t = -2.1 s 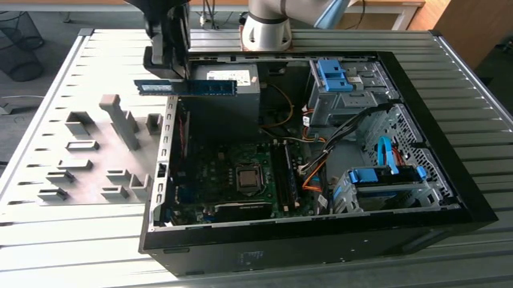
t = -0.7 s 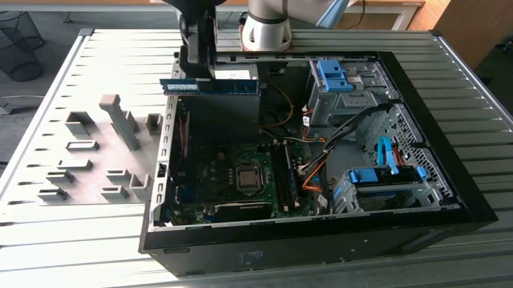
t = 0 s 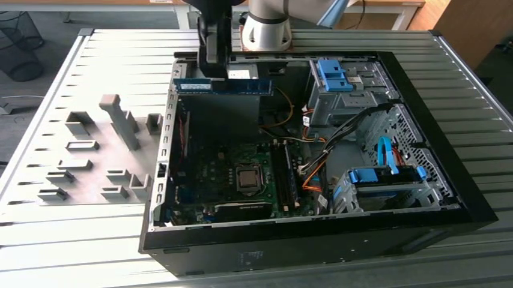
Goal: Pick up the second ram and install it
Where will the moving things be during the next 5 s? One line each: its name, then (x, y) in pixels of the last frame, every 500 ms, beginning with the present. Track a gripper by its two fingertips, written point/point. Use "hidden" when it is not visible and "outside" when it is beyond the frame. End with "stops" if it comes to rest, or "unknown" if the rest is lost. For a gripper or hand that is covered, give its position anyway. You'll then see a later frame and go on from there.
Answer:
blue RAM stick: (222, 87) (233, 87) (245, 86) (258, 86) (271, 86) (283, 86) (293, 85) stops
gripper: (220, 88)/(220, 90) (230, 88)/(230, 90) (241, 88)/(240, 90) (255, 88)/(255, 89) (265, 87)/(266, 89) (277, 87)/(277, 89) (289, 87)/(290, 89) stops

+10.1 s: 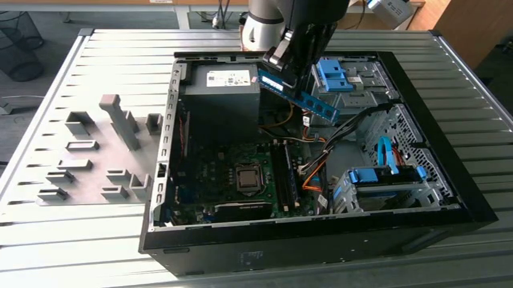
blue RAM stick: (297, 96) (296, 98) (296, 101) (295, 103) (295, 105) (295, 108) (295, 111) (294, 113) stops
gripper: (292, 96)/(290, 97) (292, 96)/(290, 97) (292, 97)/(290, 98) (291, 99)/(289, 100) (291, 100)/(289, 101) (291, 102)/(289, 102) (291, 103)/(288, 104) stops

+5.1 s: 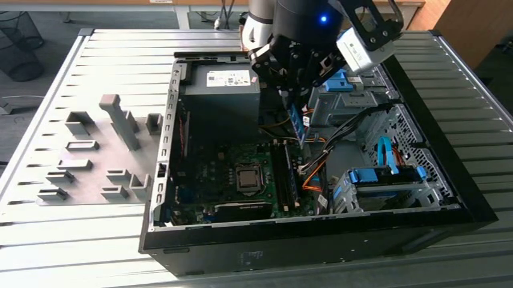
blue RAM stick: (293, 117) (293, 120) (292, 124) (291, 128) (290, 131) (290, 131) (290, 131) (290, 131) (289, 136) (289, 141) (288, 146)
gripper: (290, 107)/(288, 107) (290, 108)/(287, 108) (289, 112)/(287, 112) (287, 116)/(285, 116) (287, 118)/(285, 118) (287, 118)/(285, 118) (287, 118)/(285, 118) (287, 118)/(285, 118) (287, 123)/(284, 123) (286, 126)/(284, 126) (285, 131)/(283, 131)

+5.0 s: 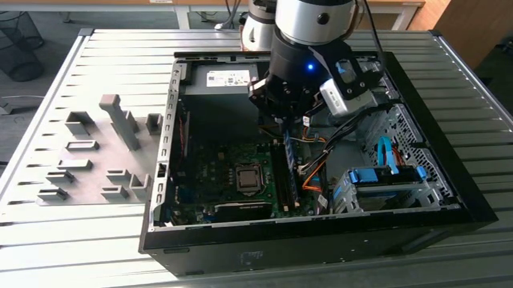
blue RAM stick: (288, 146) (288, 147) (288, 147) (288, 147) (287, 150) (287, 153) (287, 155) (286, 158) (286, 160) stops
gripper: (285, 131)/(283, 131) (285, 132)/(283, 132) (285, 132)/(283, 132) (285, 133)/(283, 133) (285, 135)/(283, 135) (284, 139)/(282, 139) (283, 142)/(281, 142) (283, 143)/(281, 143) stops

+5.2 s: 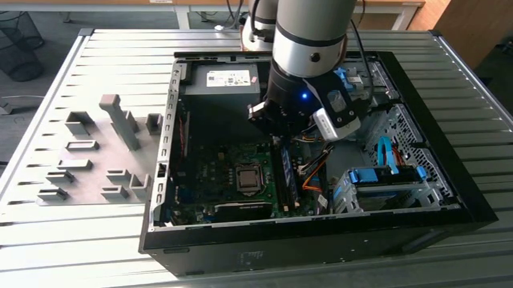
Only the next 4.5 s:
blue RAM stick: (286, 164) (286, 167) (286, 169) (285, 170) (285, 170) (285, 172) (285, 174) stops
gripper: (282, 147)/(280, 147) (282, 150)/(280, 150) (281, 152)/(279, 152) (281, 153)/(279, 153) (281, 153)/(279, 153) (281, 154)/(279, 154) (281, 157)/(279, 157) stops

